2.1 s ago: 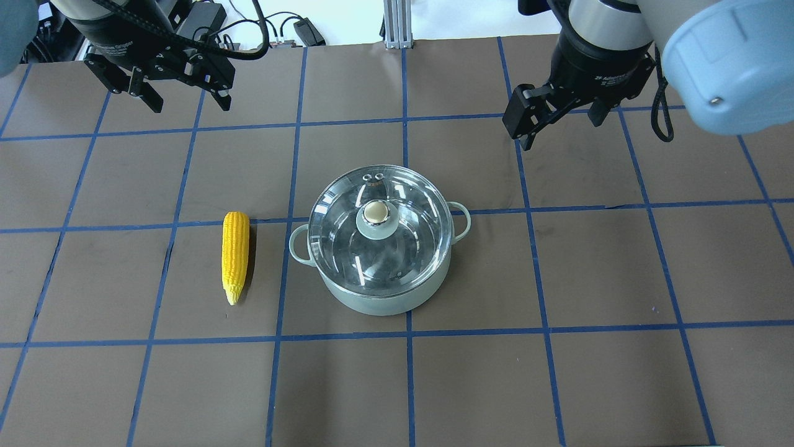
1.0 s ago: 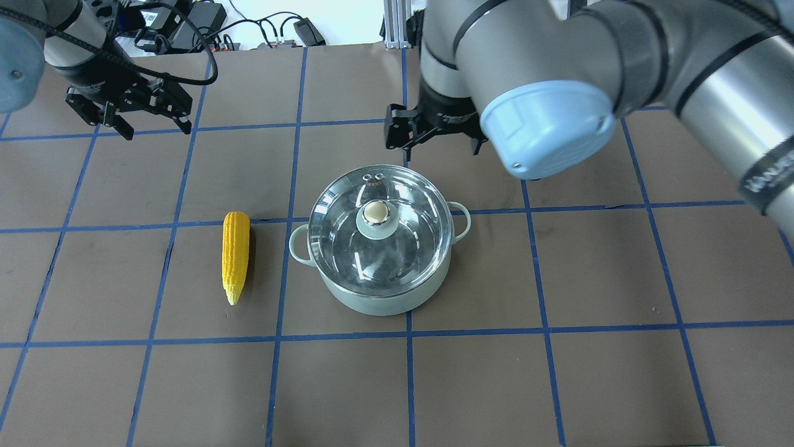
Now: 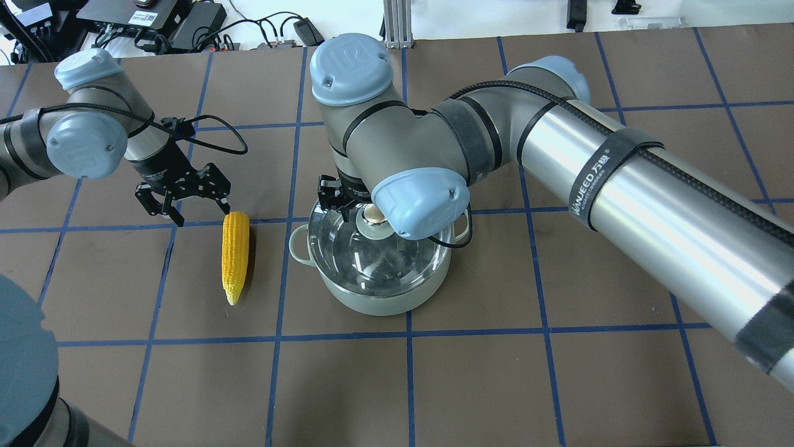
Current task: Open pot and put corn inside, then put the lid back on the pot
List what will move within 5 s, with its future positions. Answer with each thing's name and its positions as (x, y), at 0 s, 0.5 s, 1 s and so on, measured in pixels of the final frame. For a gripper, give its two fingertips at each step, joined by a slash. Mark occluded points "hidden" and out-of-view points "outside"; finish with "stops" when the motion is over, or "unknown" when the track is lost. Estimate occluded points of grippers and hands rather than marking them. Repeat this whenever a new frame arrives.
yellow corn cob: (234, 256) (234, 256) (235, 256) (238, 256) (236, 257) (230, 253) (220, 221) (250, 183) (327, 193) (372, 226) (382, 226)
glass pot lid with knob: (380, 230) (380, 229) (383, 213) (497, 146) (582, 136) (594, 140) (591, 144) (585, 146) stops
robot's left gripper: (184, 223)/(226, 211) (200, 234)/(240, 221) (203, 241)/(243, 225) (205, 244)/(245, 226) (215, 243)/(242, 231) (220, 239)/(235, 233) (198, 200)/(215, 193) (235, 142)/(255, 139) (315, 161)/(337, 158) (362, 198)/(381, 196) (371, 196)/(390, 195)
robot's right gripper: (351, 219)/(403, 220) (361, 220)/(398, 221) (366, 196)/(396, 197) (488, 128)/(519, 125) (581, 121)/(612, 116) (587, 126)/(617, 121) (585, 128)/(615, 124) (576, 130)/(606, 127) stops

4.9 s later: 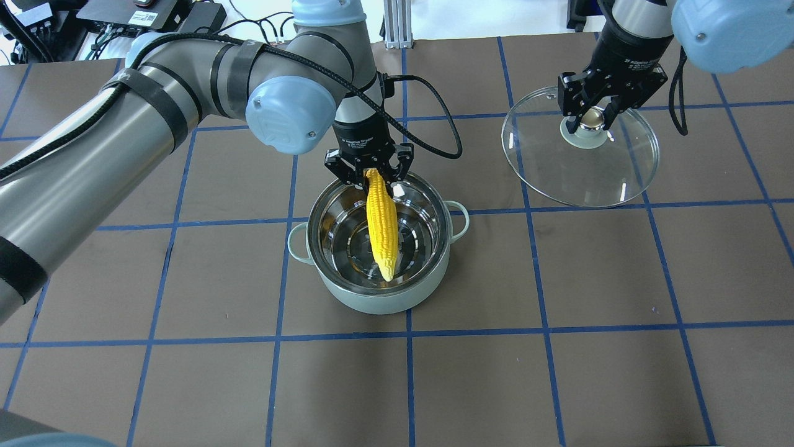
glass pot lid with knob: (579, 147) (580, 147) (556, 149) (490, 169) (412, 199) (378, 216) (378, 222) stops
robot's left gripper: (370, 196)/(389, 194) (358, 192)/(401, 189) (315, 170)/(368, 169) (227, 119)/(282, 119) (195, 100)/(255, 102) (187, 108)/(250, 109) (189, 127)/(252, 128) stops
robot's right gripper: (573, 131)/(603, 128) (573, 131)/(603, 128) (548, 133)/(578, 129) (482, 152)/(513, 151) (390, 177)/(420, 180) (358, 207)/(386, 211) (359, 216)/(387, 219) (360, 219)/(388, 222) (362, 219)/(390, 222) (363, 216)/(391, 218) (374, 182)/(428, 185)

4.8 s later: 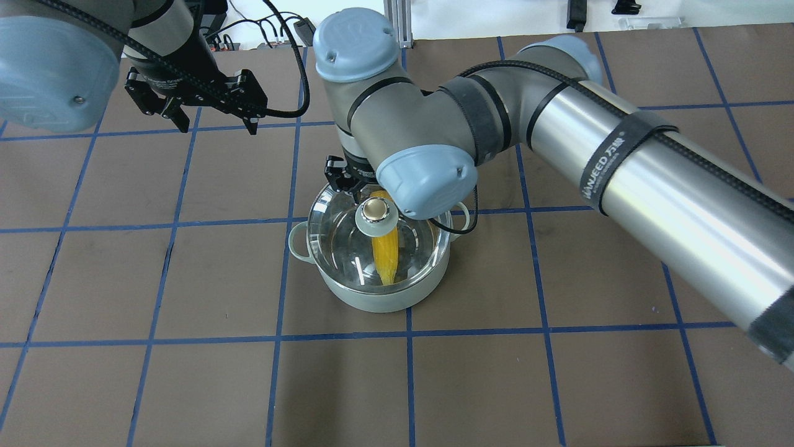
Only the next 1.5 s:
robot's right gripper: (362, 203)/(404, 206) (420, 155)/(479, 154) (538, 124)/(604, 116) (545, 119)/(616, 110)

